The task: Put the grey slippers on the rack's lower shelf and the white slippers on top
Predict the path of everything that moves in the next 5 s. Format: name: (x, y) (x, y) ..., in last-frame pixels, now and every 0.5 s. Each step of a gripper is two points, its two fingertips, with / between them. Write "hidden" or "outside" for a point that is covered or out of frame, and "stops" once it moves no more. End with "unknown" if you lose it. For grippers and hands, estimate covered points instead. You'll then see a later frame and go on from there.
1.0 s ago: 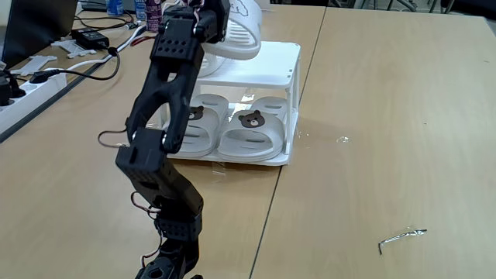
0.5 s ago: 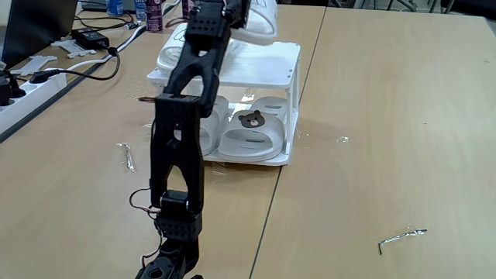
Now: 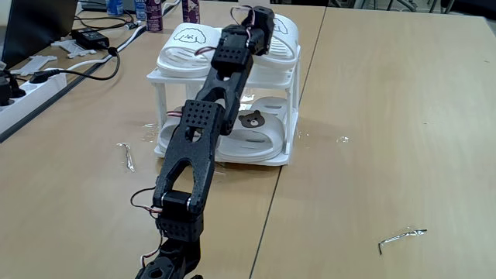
white slipper with dog print: (271, 43) (257, 42) (252, 44) (253, 49) (254, 52) stops
gripper: (274, 19)/(274, 20) (259, 20)/(259, 21) (260, 22)/(259, 26) (260, 22)/(258, 33) (256, 35)/(251, 54) (257, 34)/(251, 54) outside (214, 27)/(214, 27) (157, 51)/(157, 50) (139, 75)/(139, 75) (139, 75)/(139, 75)

